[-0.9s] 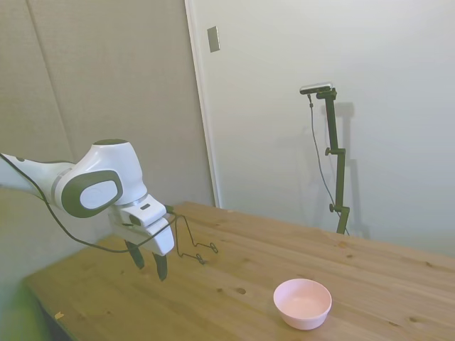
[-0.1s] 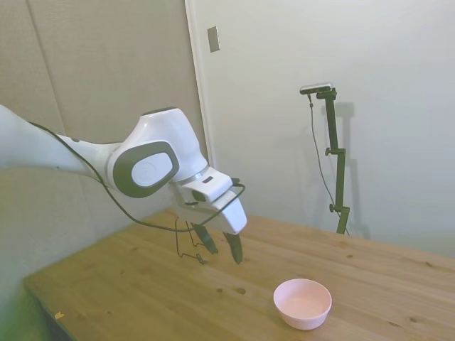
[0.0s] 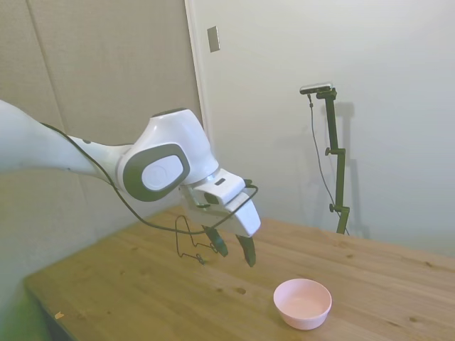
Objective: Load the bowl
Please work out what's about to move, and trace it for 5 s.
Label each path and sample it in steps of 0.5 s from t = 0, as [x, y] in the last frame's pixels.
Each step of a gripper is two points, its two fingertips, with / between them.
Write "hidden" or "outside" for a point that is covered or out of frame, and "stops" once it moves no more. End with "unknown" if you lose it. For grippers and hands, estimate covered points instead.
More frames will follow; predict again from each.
pink bowl: [303, 304] [303, 304] [303, 304] [303, 304] [303, 304] [300, 303] [287, 290] [246, 240] [227, 233] [208, 227] [204, 224]
gripper: [250, 261]/[226, 253] [286, 284]/[261, 273] [292, 299]/[267, 287] [292, 304]/[270, 291] [287, 301]/[276, 295] [284, 295]/[282, 294] [268, 273]/[268, 273] [231, 226]/[231, 226] [221, 220]/[221, 220] [195, 217]/[195, 217] [189, 214]/[189, 214]

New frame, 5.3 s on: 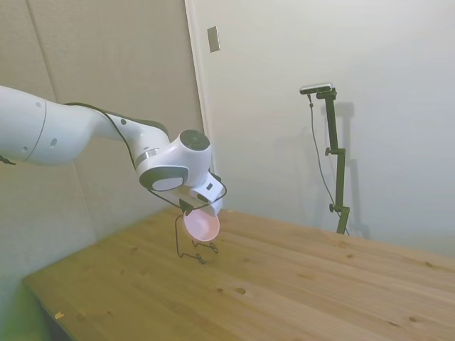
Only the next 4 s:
pink bowl: [201, 223] [196, 229] [195, 230] [195, 232] [195, 234] stops
gripper: [188, 214]/[188, 214] [182, 219]/[182, 219] [182, 219]/[182, 219] [183, 221]/[183, 221] [183, 225]/[183, 225] [183, 227]/[183, 227] [187, 225]/[179, 219] [190, 216]/[181, 209] [196, 232]/[177, 217]

